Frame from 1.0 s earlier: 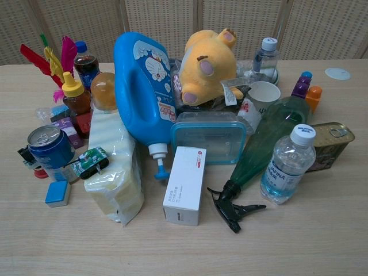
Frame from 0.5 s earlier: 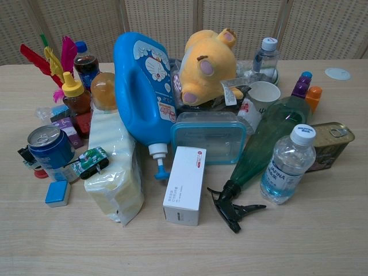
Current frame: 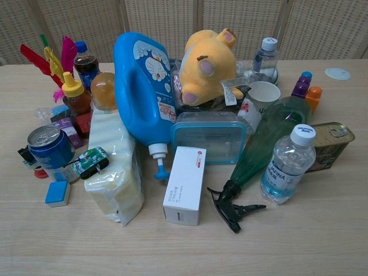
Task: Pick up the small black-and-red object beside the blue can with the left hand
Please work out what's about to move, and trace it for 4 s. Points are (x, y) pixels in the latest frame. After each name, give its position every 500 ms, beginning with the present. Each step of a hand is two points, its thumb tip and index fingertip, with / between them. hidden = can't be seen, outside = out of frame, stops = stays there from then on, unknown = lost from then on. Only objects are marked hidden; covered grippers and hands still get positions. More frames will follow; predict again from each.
small black-and-red toy figure: (33, 162) (33, 162) (33, 162) (33, 162) (33, 161) (33, 160) (34, 158) (26, 126) (19, 44)
left robot hand: outside (0, 147)/(23, 92) (4, 159)/(37, 101) (21, 167)/(57, 109) (31, 172)/(66, 115) (32, 170)/(66, 114) (35, 169)/(70, 112) (26, 140)/(60, 79) (15, 56)/(52, 24)

